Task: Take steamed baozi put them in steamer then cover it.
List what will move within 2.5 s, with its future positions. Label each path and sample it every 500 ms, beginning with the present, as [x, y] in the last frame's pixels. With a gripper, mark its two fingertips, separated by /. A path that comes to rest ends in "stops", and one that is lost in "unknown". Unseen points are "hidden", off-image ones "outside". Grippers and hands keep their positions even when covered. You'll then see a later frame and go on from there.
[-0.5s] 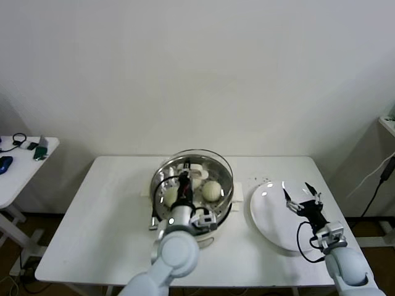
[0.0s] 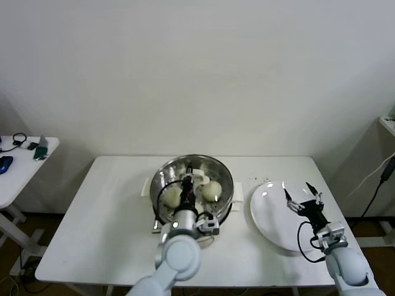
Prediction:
robot's left gripper: [189, 165]/[189, 166] [189, 166]/[189, 168] [189, 167]/[189, 169] [187, 167]/[188, 173] [175, 162]/[181, 180] [162, 166]/[175, 184]

